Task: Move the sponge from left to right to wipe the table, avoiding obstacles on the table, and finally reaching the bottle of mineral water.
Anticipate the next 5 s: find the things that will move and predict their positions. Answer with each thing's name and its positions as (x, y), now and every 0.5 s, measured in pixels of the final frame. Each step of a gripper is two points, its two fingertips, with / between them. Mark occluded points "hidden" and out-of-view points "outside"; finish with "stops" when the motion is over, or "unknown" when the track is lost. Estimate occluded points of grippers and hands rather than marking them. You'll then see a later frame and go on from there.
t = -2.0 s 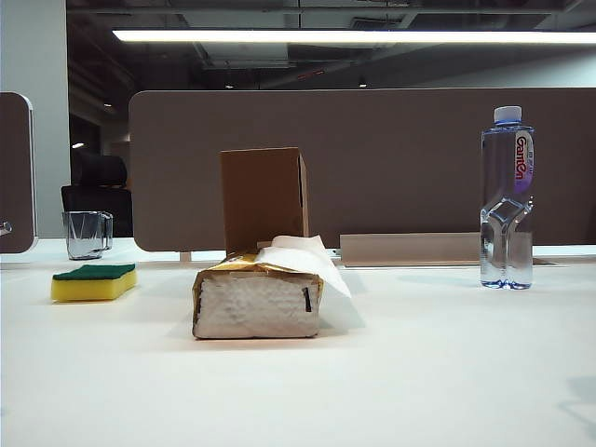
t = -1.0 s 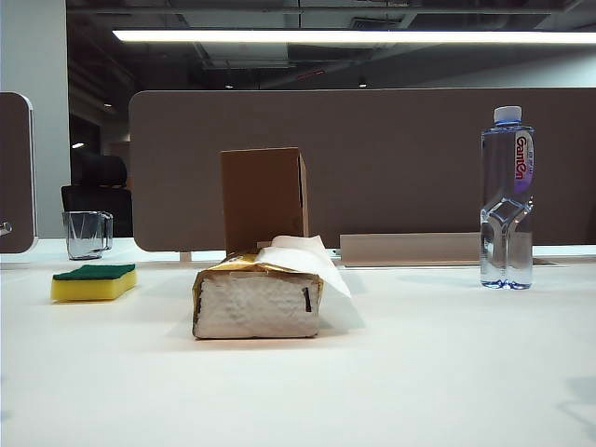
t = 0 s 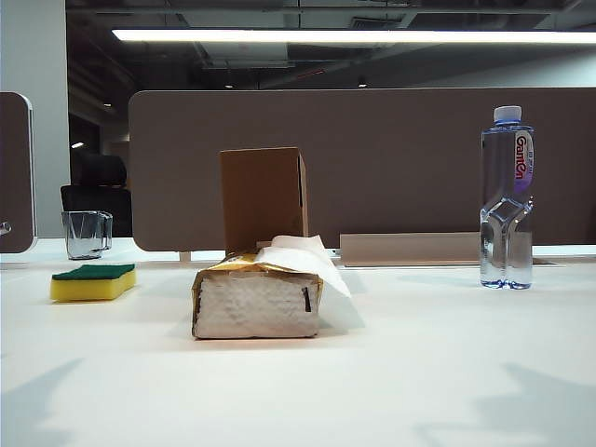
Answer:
robot's left gripper: outside outside outside (49, 57)/(110, 19) (52, 171)/(113, 141) (78, 227)/(134, 201) (62, 245)/(120, 222) (52, 275)/(110, 251) (55, 278)/(112, 255) (74, 289)/(129, 266) (80, 289)/(117, 275)
robot's right gripper: outside outside outside outside outside outside outside/(490, 6) outside/(466, 27) outside/(469, 33) stops

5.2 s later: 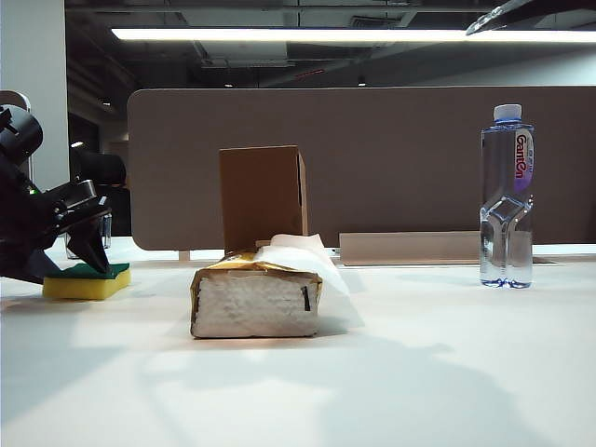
yellow and green sponge: (87, 282) (89, 281) (87, 283) (82, 287) (60, 294) (46, 298) (31, 303) (15, 313) (10, 324) (6, 336) (17, 347)
robot's left gripper: (80, 289)/(117, 275) (95, 282)/(99, 280) (95, 289)/(99, 288) (86, 294)/(90, 293) (65, 298)/(69, 297) (50, 315)/(54, 313) (32, 323)/(37, 321) (5, 344)/(10, 343) outside outside (0, 383)/(8, 380)
robot's right gripper: outside/(469, 33) outside/(469, 33) outside/(469, 33) outside/(468, 31) outside/(468, 30) outside/(467, 29) outside/(465, 25) outside/(469, 10) outside outside outside

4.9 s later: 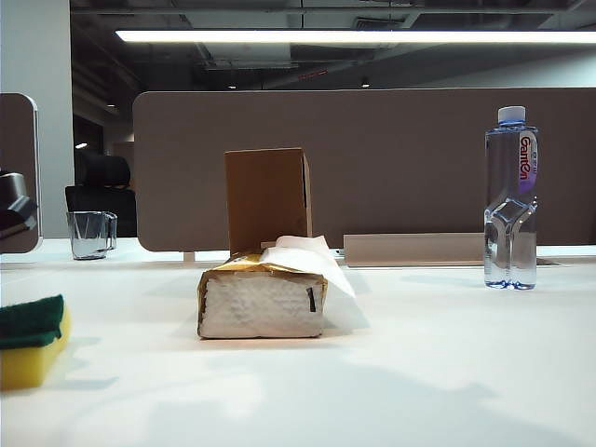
yellow and green sponge: (5, 342) (61, 362) (134, 374) (204, 375) (213, 378) (220, 377) (231, 376) stops
robot's left gripper: outside/(2, 380) (65, 401)/(73, 397) (143, 411)/(151, 406) (206, 401)/(214, 396) (202, 401)/(241, 373) (196, 390)/(256, 350) (164, 389)/(244, 338) (138, 275)/(202, 229) (100, 161)/(153, 132) (27, 54)/(76, 37) outside

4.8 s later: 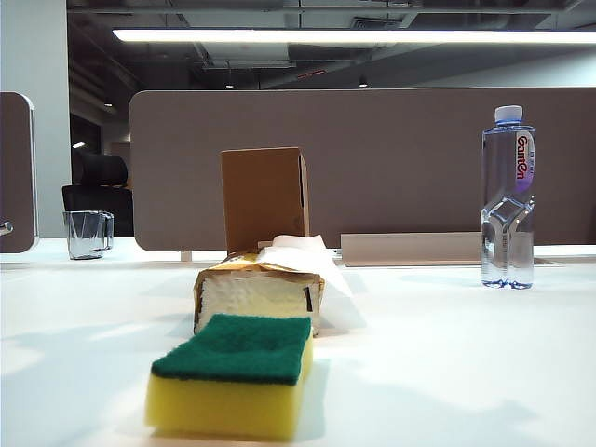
yellow and green sponge: (231, 376) (231, 376) (231, 376) (231, 376) (231, 376) (231, 376) (231, 376) (231, 376) (232, 377) (243, 376) (251, 368)
robot's right gripper: outside outside outside outside outside/(561, 88) (384, 133)/(448, 203) (268, 225)/(349, 293) (232, 329)/(312, 383) (225, 337)/(300, 386) (249, 368)/(290, 390) (275, 386)/(279, 388)

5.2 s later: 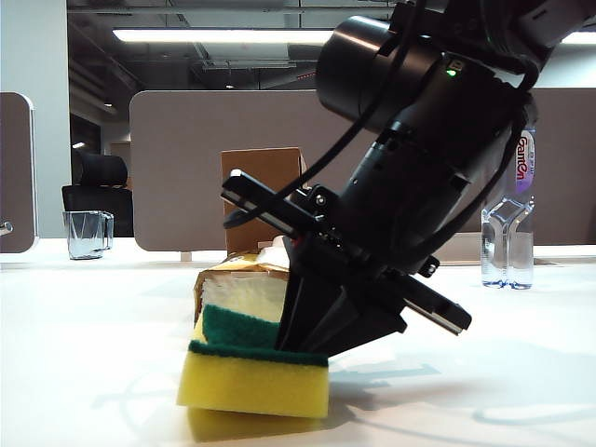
yellow and green sponge: (253, 365) (343, 360) (450, 354) (516, 346) (582, 337) (592, 328) (575, 307) (556, 295) (544, 289) stops
robot's right gripper: (279, 389)/(283, 391) (334, 392)/(338, 393) (472, 388)/(475, 390) (523, 392)/(526, 394) outside outside outside (575, 320)/(577, 321) (559, 314)/(562, 315) (551, 311)/(573, 316) (561, 300)/outside

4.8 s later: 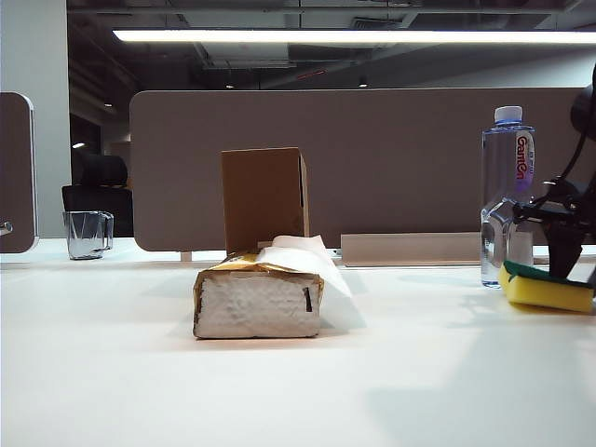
robot's right gripper: (559, 303)/(591, 310) (548, 295)/outside (541, 260)/outside (546, 189)/outside (568, 73)/outside outside outside outside outside outside outside

